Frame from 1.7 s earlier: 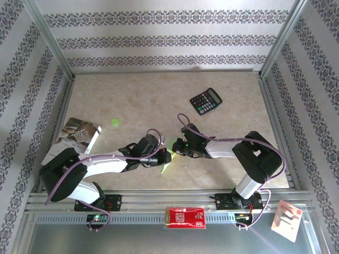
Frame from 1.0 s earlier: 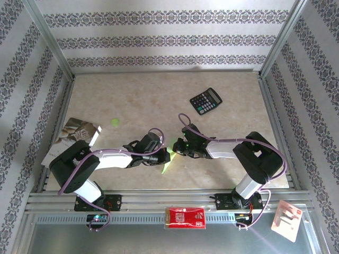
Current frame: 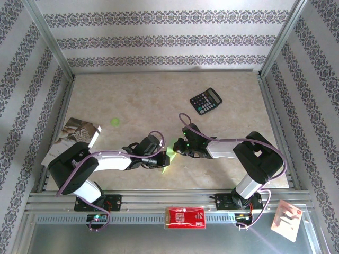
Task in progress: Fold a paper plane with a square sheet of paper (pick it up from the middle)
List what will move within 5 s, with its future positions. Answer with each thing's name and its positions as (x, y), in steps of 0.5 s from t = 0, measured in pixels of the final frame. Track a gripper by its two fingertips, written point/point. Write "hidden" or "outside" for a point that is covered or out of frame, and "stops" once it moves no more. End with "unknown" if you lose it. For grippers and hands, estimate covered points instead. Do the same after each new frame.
robot's left gripper: (170, 163)/(170, 163) (168, 163)/(168, 163) (168, 164)/(168, 164) (167, 165)/(167, 165) (166, 167)/(166, 167) (165, 169)/(165, 169) (161, 175)/(161, 175) (168, 166)/(168, 166) stops

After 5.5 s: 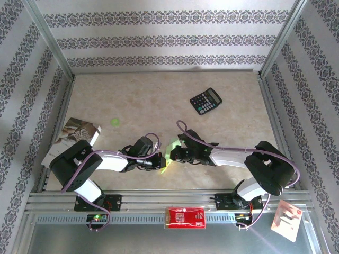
robot's left gripper: (167, 165)/(167, 165) (167, 165)/(167, 165) (167, 165)/(167, 165) (167, 165)/(167, 165) (167, 165)/(167, 165) (167, 165)/(167, 165) (167, 165)/(167, 165) (167, 166)/(167, 166) (167, 165)/(167, 165) (168, 165)/(168, 165) (164, 157)/(168, 156)
robot's right gripper: (171, 157)/(171, 157) (169, 159)/(169, 159) (172, 156)/(172, 156) (177, 147)/(177, 147) (184, 135)/(184, 136) (171, 156)/(172, 156) (169, 161)/(169, 161) (172, 157)/(172, 157) (179, 144)/(179, 144) (187, 135)/(187, 135) (179, 147)/(183, 148)

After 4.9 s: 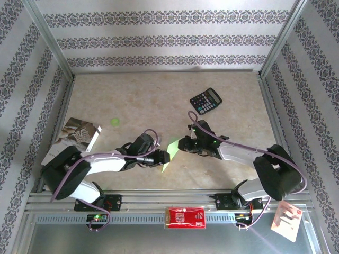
robot's left gripper: (167, 161)/(171, 160) (144, 149)/(150, 146) (143, 153)/(149, 150) (143, 154)/(149, 151) (145, 155)/(152, 152) (152, 154)/(159, 152) (161, 156)/(168, 154) (168, 153)/(174, 151) (169, 150)/(170, 150) (168, 151)/(170, 150) (167, 151)/(168, 150)
robot's right gripper: (179, 146)/(181, 147) (165, 148)/(180, 148) (168, 149)/(181, 148) (178, 150)/(183, 150) (183, 151)/(183, 151) (177, 150)/(177, 150) (180, 152)/(181, 152) (181, 152)/(181, 152) (182, 151)/(182, 151) stops

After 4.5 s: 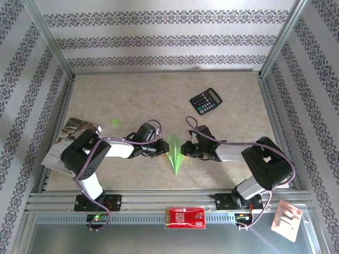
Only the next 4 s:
robot's left gripper: (168, 151)/(170, 150) (167, 151)/(168, 150) (167, 147)/(167, 147) (166, 146)/(167, 145) (164, 146)/(167, 145) (162, 142)/(167, 140) (122, 119)/(138, 116) (95, 124)/(113, 121) (99, 121)/(117, 121)
robot's right gripper: (181, 151)/(182, 151) (182, 149)/(183, 150) (181, 147)/(183, 148) (180, 144)/(182, 145) (181, 147)/(184, 148) (182, 144)/(187, 146) (206, 117)/(221, 120) (230, 122)/(248, 126) (224, 118)/(242, 121)

